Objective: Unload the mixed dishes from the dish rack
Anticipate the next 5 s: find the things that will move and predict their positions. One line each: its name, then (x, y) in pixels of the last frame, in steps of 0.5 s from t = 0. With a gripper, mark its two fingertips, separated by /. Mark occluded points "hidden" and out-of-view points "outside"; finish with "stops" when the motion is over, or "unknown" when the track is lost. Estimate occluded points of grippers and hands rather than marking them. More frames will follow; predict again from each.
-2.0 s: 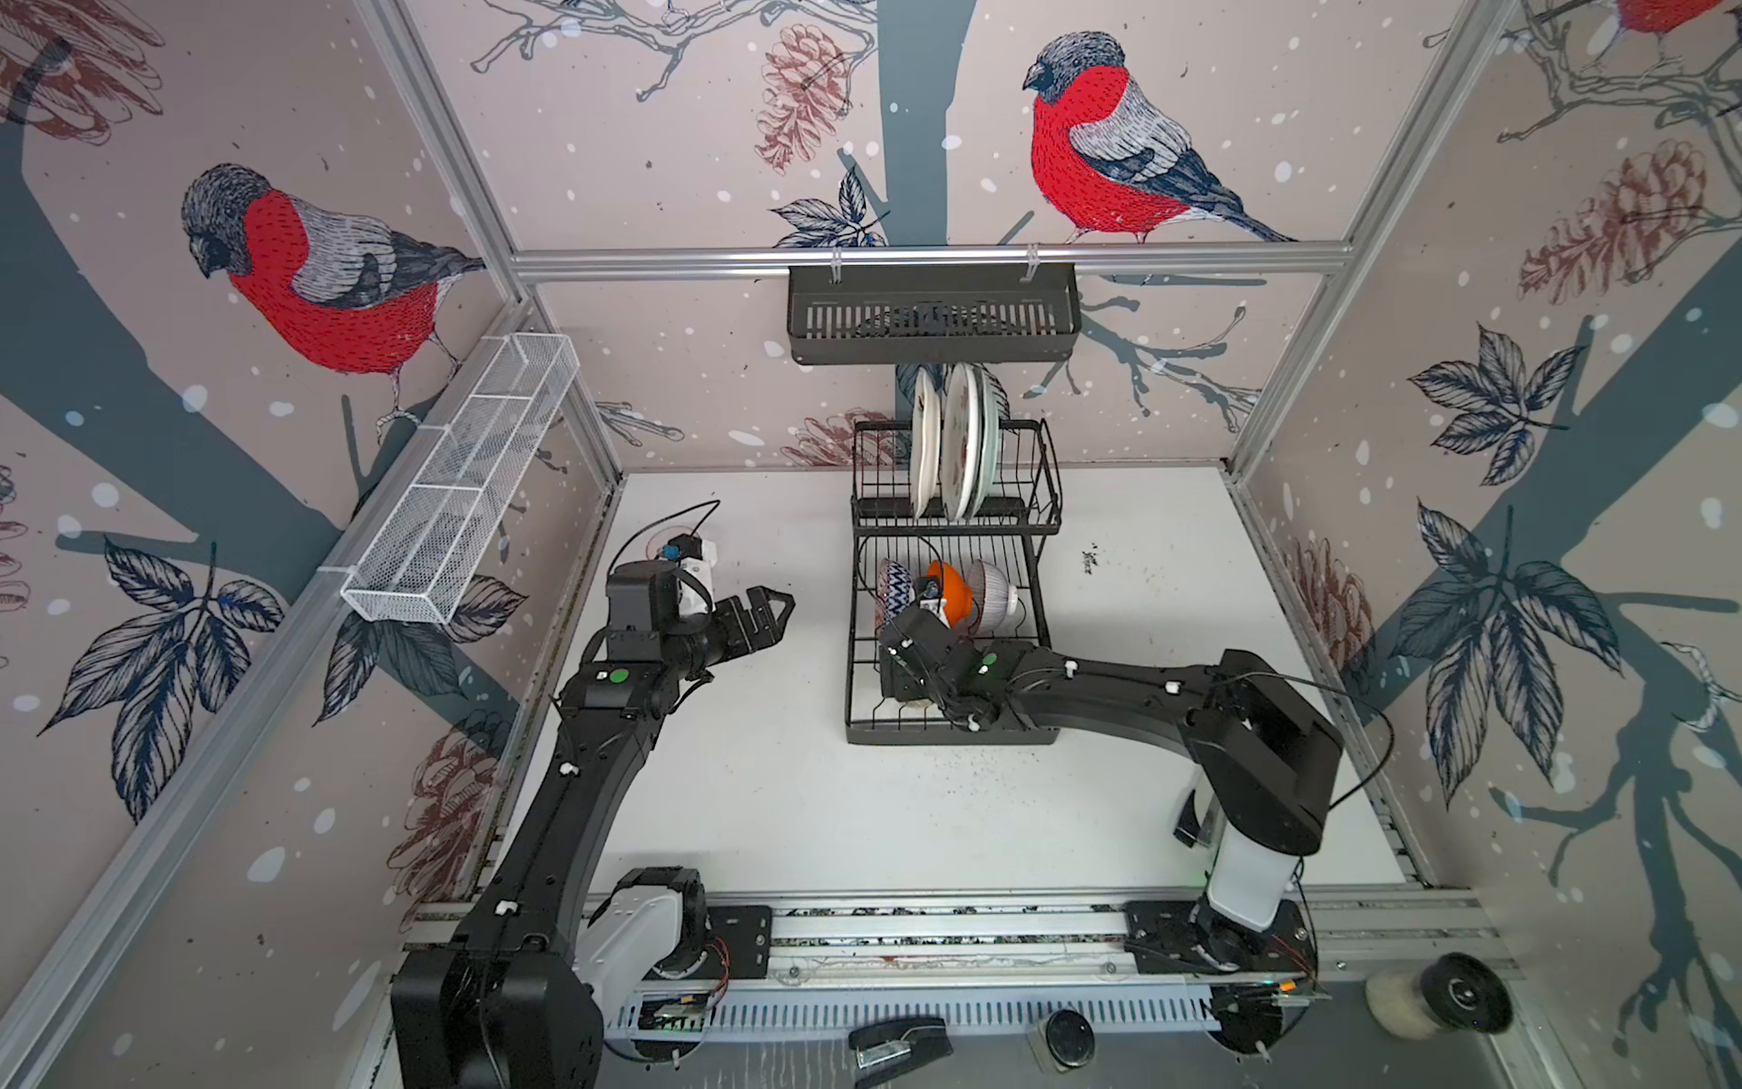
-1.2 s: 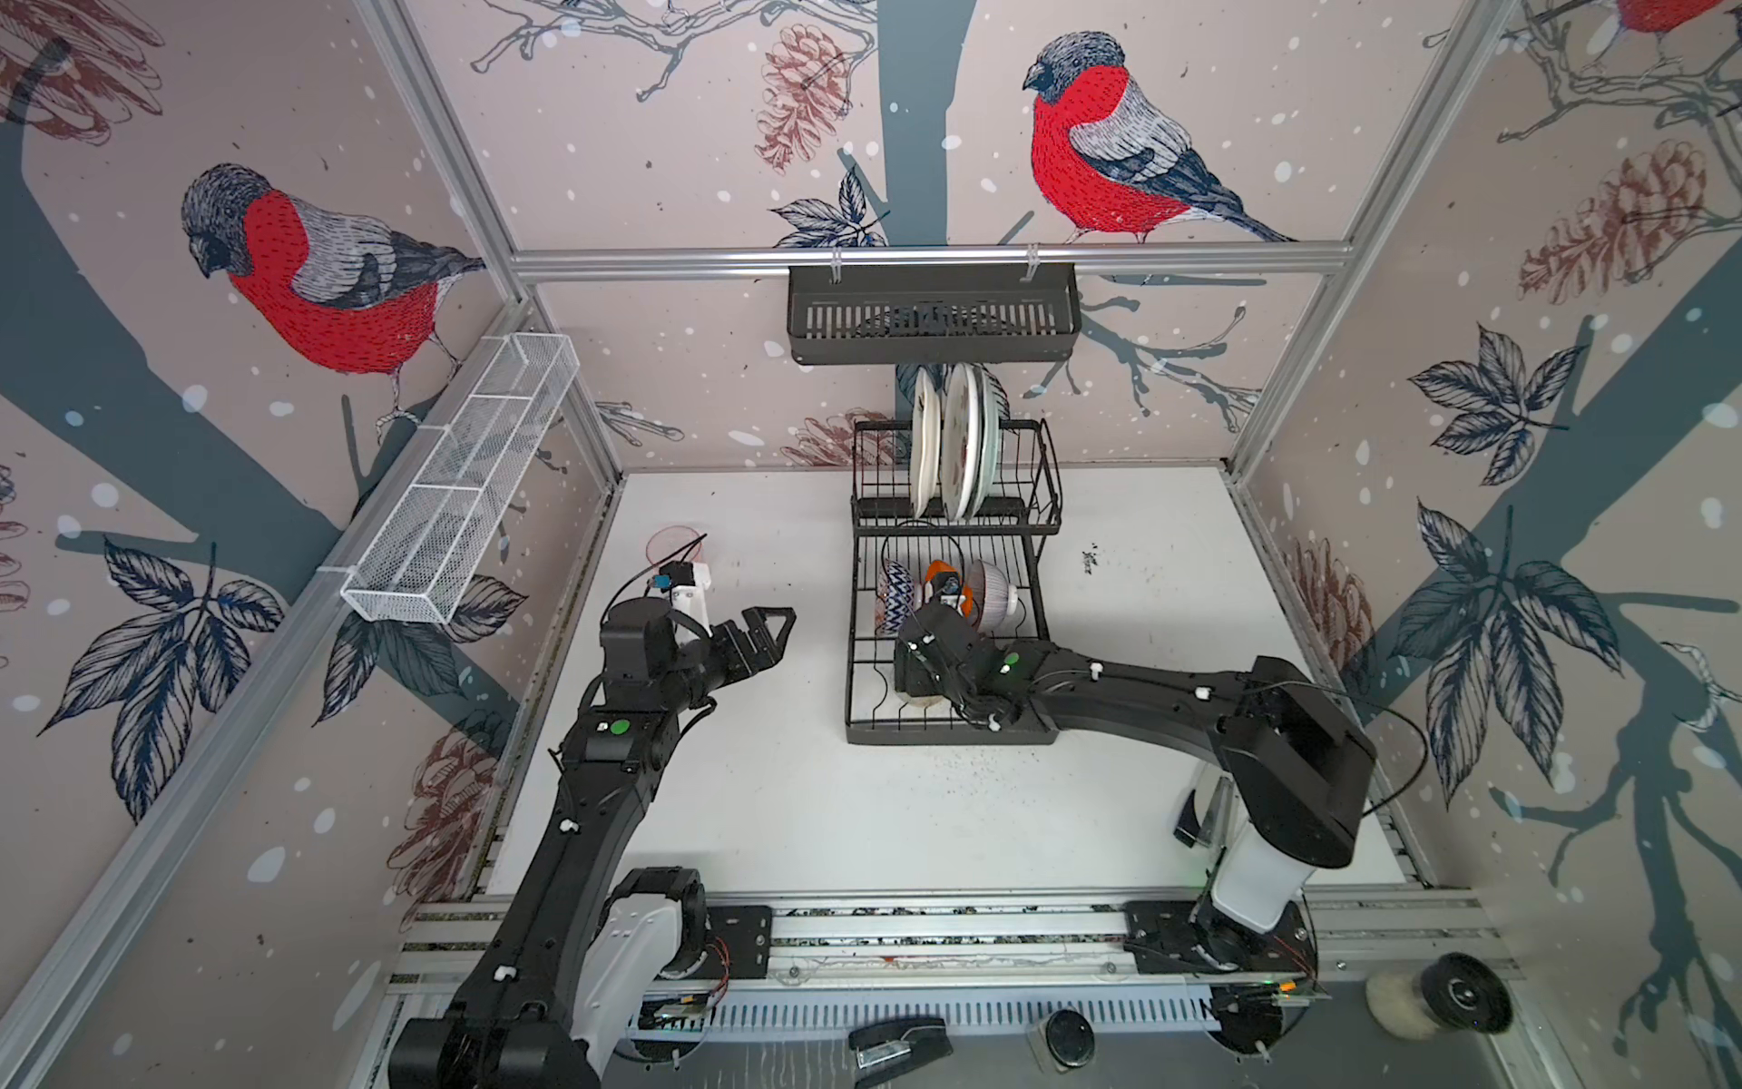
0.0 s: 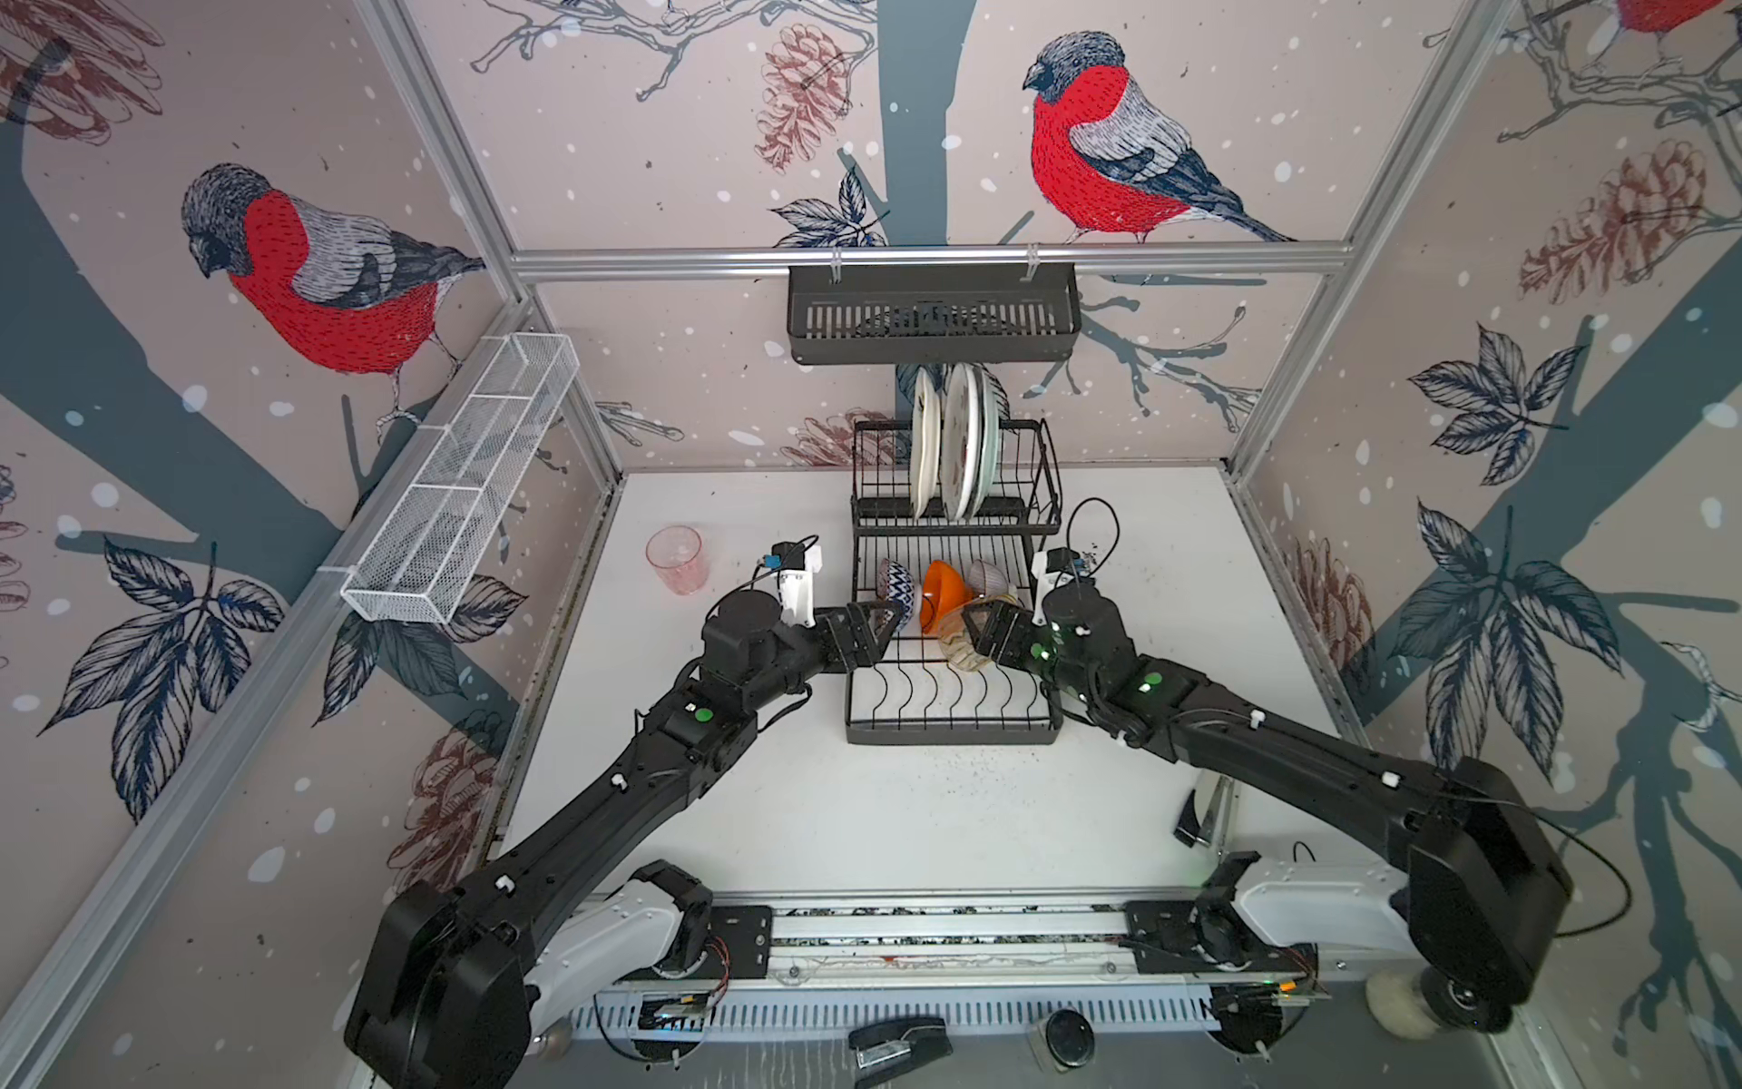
yellow translucent cup: (961, 640) (968, 631) (969, 622) (965, 617) (963, 615) (961, 613) (959, 611) (947, 599) hidden (767, 544) (753, 537)
robot's left gripper: (856, 611)/(903, 607) (876, 613)/(923, 612) (904, 617)/(945, 615) (937, 620)/(963, 617) (963, 613)/(977, 613) (973, 611)/(977, 611) (975, 612)/(978, 612) (907, 590)/(911, 589) (821, 565)/(826, 563) (783, 540)/(788, 539) (773, 529)/(778, 528)
robot's right gripper: (965, 608)/(1002, 620) (973, 599)/(1005, 611) (977, 594)/(1005, 608) (978, 590)/(1000, 605) (973, 589)/(987, 605) (976, 584)/(987, 602) (983, 588)/(995, 609) (1004, 585)/(1029, 603) (1050, 596)/(1089, 615) (1065, 605)/(1111, 621) (1041, 622)/(1087, 634)

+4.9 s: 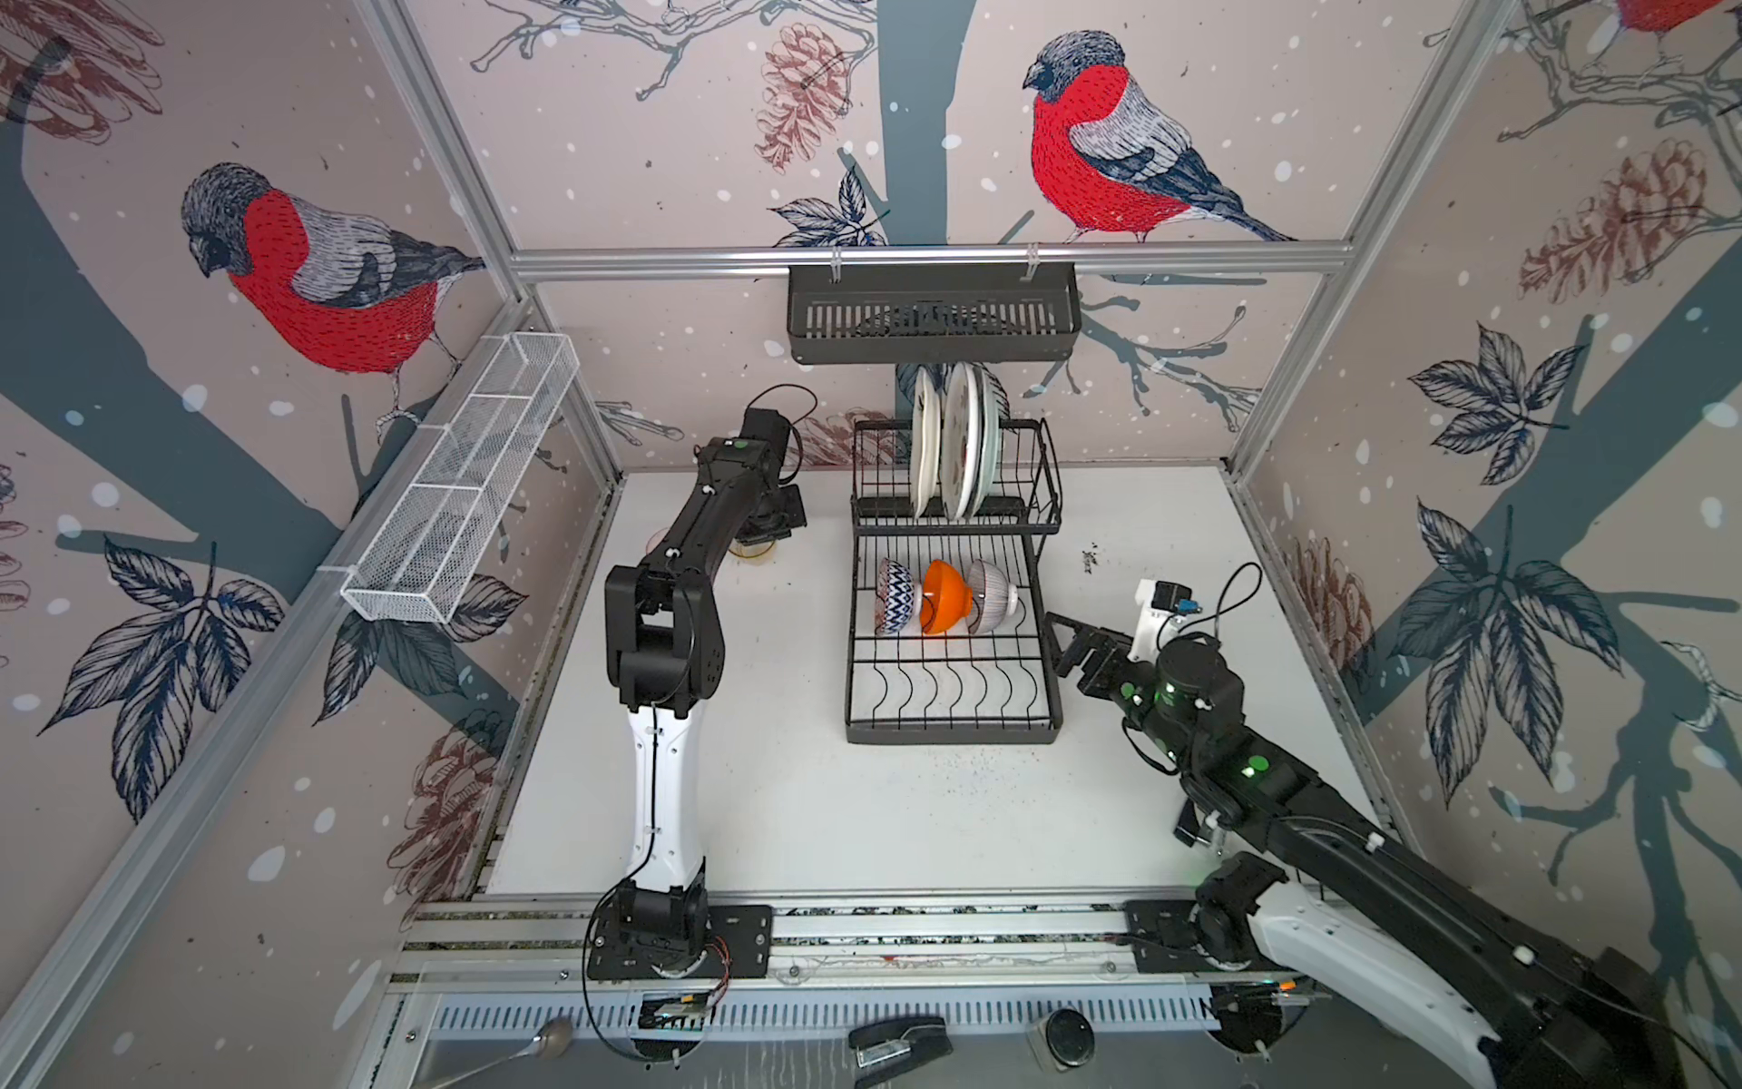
robot's left gripper: (775, 535)/(780, 534) (773, 535)/(777, 533) (745, 529)/(799, 514) (746, 533)/(803, 512) (758, 570)/(818, 548) (781, 613)/(841, 599) (786, 623)/(845, 613) stops
robot's right gripper: (1048, 617)/(1094, 629) (1033, 639)/(1081, 652) (1031, 646)/(1077, 658) (1019, 657)/(1064, 665) (1009, 639)/(1058, 640) (991, 630)/(1043, 631) (987, 616)/(1028, 620) (985, 606)/(1025, 610) (983, 593)/(1024, 598) (970, 594)/(1010, 597) (975, 602)/(1009, 603)

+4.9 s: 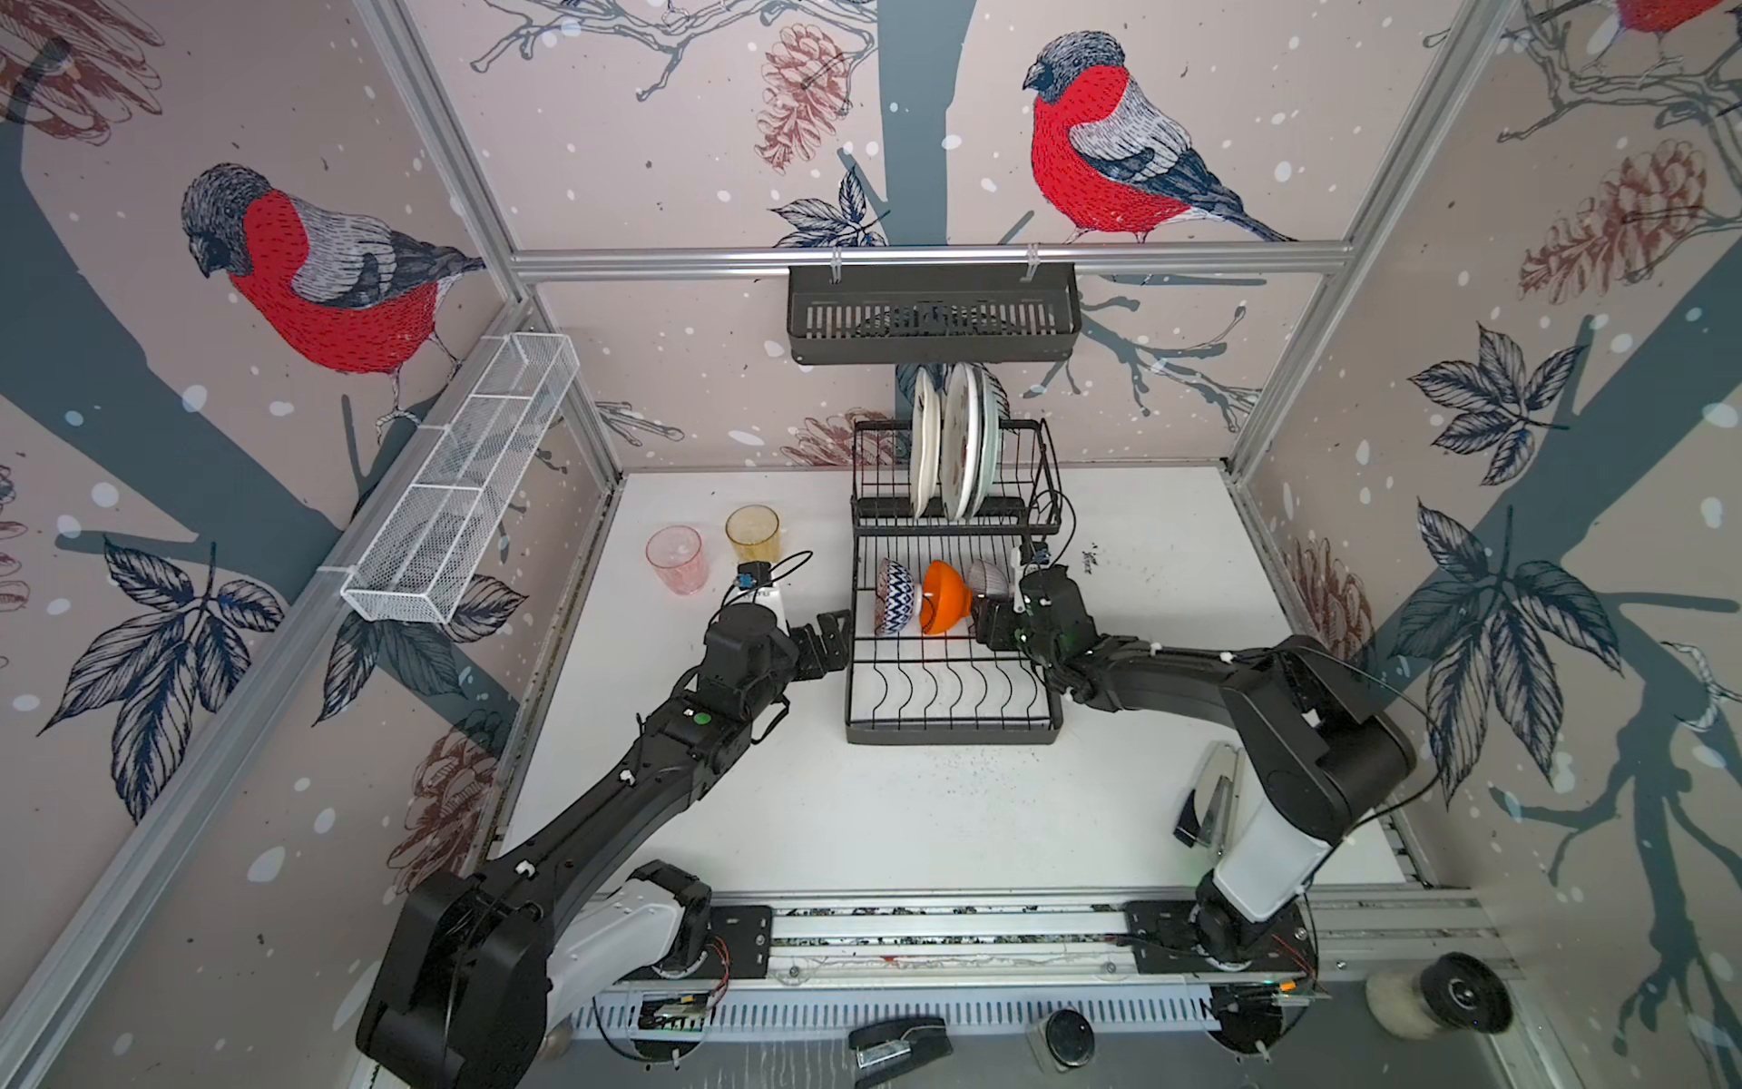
lilac patterned bowl: (996, 596) (996, 596) (993, 594) (993, 595) (985, 601) (958, 610) (932, 617) (908, 622) (897, 629) stops
robot's left gripper: (788, 624)/(848, 615) (792, 624)/(851, 616) (796, 625)/(854, 617) (797, 626)/(855, 618) (804, 630)/(861, 621) (835, 630)/(886, 628) (856, 634)/(896, 632) (875, 638)/(901, 636) (890, 634)/(895, 633) stops
robot's right gripper: (973, 601)/(1008, 602) (972, 604)/(1008, 604) (974, 607)/(1012, 604) (980, 607)/(1018, 602) (983, 611)/(1020, 609) (968, 630)/(1000, 625) (929, 633)/(960, 622) (904, 647)/(933, 633) (897, 649)/(926, 637) (896, 642)/(946, 621) (935, 644)/(989, 627)

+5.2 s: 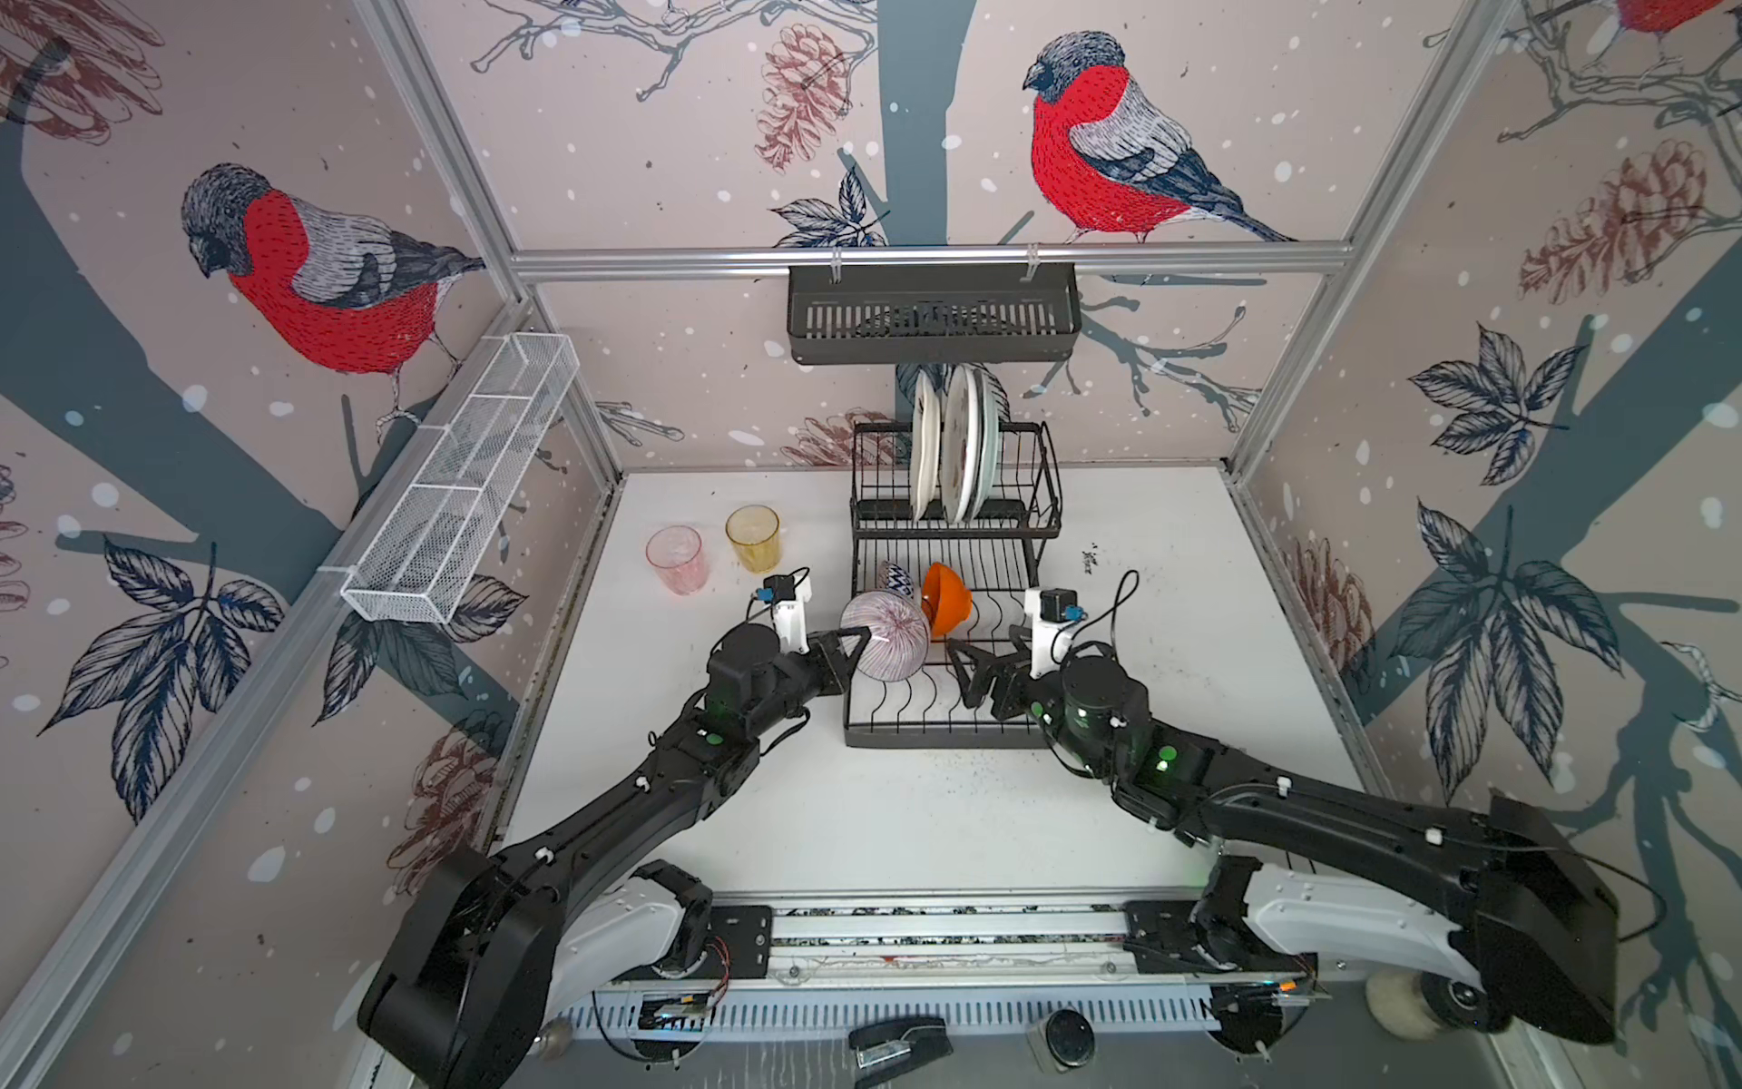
lilac patterned bowl: (885, 634) (836, 613) (772, 608) (755, 616) (747, 629) stops
robot's left gripper: (866, 633)/(870, 632) (809, 618)/(814, 617) (741, 628)/(745, 625) (726, 643)/(730, 640) (722, 656)/(728, 650) (694, 664)/(744, 622) (706, 647)/(755, 608) (749, 611)/(801, 585) (778, 651)/(829, 634) (780, 663)/(832, 649) (779, 665)/(831, 651)
robot's right gripper: (949, 644)/(1003, 631) (988, 648)/(1042, 641) (1011, 647)/(1062, 645) (1029, 649)/(1081, 648) (1036, 650)/(1087, 652) (1035, 650)/(1085, 652) (1027, 643)/(1077, 646) (1006, 638)/(1055, 639) (985, 617)/(1034, 617) (963, 630)/(1008, 630) (939, 605)/(979, 604)

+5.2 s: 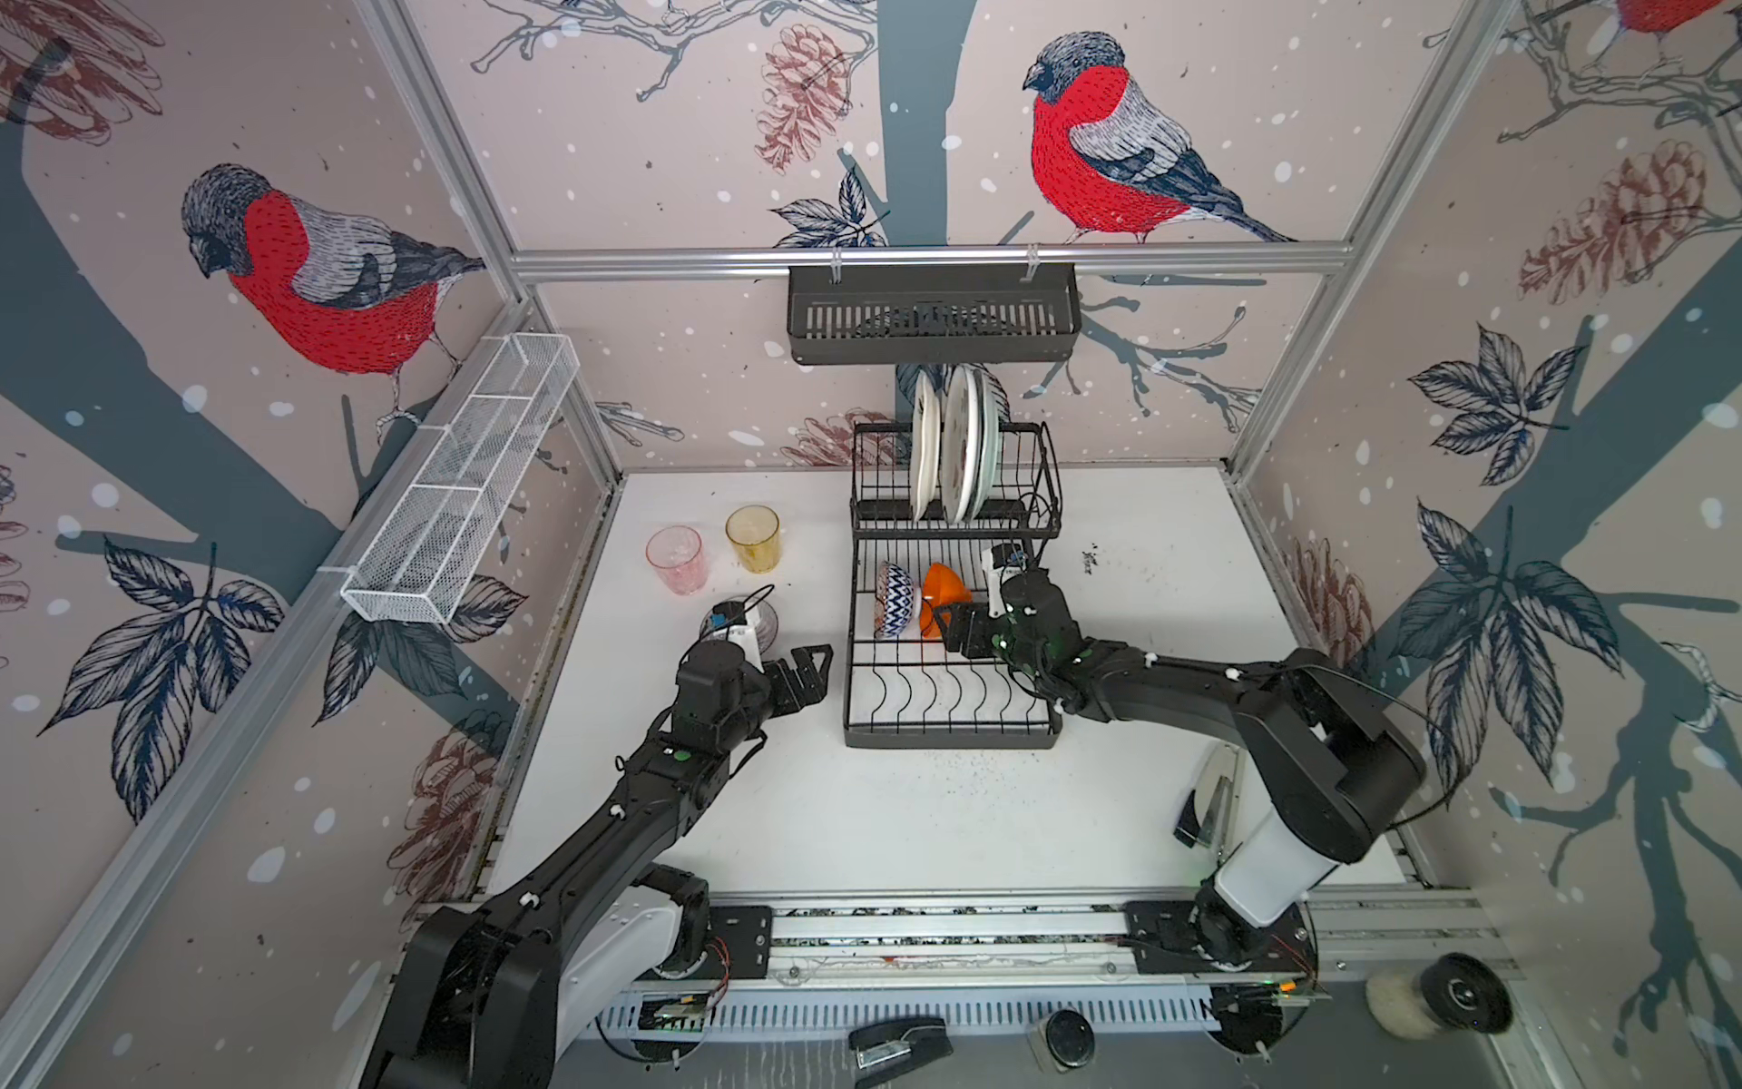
robot's left gripper: (778, 665)/(830, 651) (780, 669)/(831, 654) (780, 668)/(832, 654) (780, 669)/(832, 654) (781, 669)/(833, 654) (784, 669)/(835, 655) (793, 659)/(843, 645) (828, 643)/(878, 636) (842, 640)/(891, 634) (877, 632)/(921, 627) (902, 627)/(932, 624)
robot's right gripper: (937, 606)/(977, 606) (937, 608)/(976, 608) (932, 604)/(963, 604) (928, 606)/(961, 604) (930, 605)/(968, 600) (942, 608)/(980, 605) (952, 623)/(987, 621) (957, 630)/(987, 627) (961, 636)/(988, 634) stops

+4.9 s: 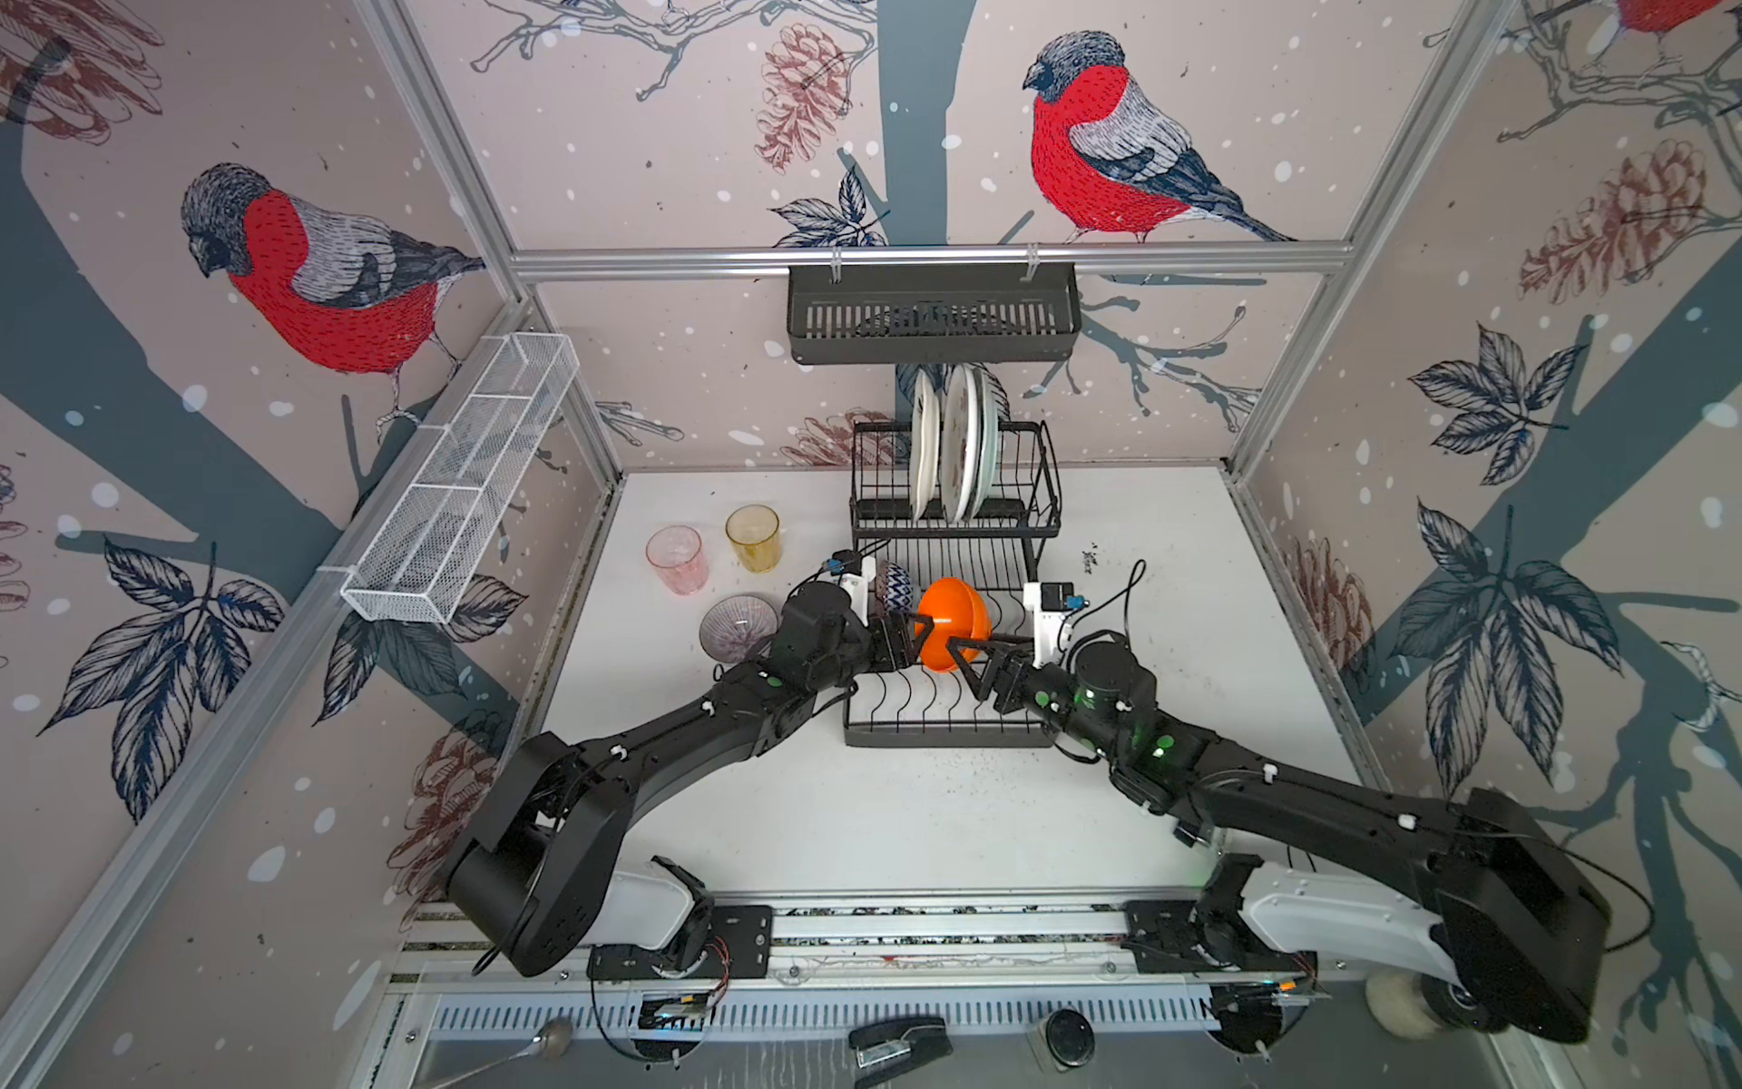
orange bowl: (953, 623) (947, 626) (942, 629) (946, 629) (917, 625) (854, 602) (782, 585) (758, 597) (735, 610) stops
robot's left gripper: (898, 627)/(932, 623) (915, 626)/(934, 625) (919, 627)/(925, 626) (919, 625)/(922, 625) (887, 625)/(891, 624) (822, 606)/(826, 605) (748, 603)/(751, 601) (713, 615)/(717, 613) (698, 629)/(702, 626) (702, 632)/(706, 630) (677, 642)/(734, 605)
robot's right gripper: (951, 643)/(977, 637) (946, 646)/(973, 640) (936, 648)/(964, 642) (930, 652)/(971, 644) (948, 651)/(993, 639) (973, 642)/(1020, 633) (1000, 646)/(1046, 640) (1014, 648)/(1060, 643) stops

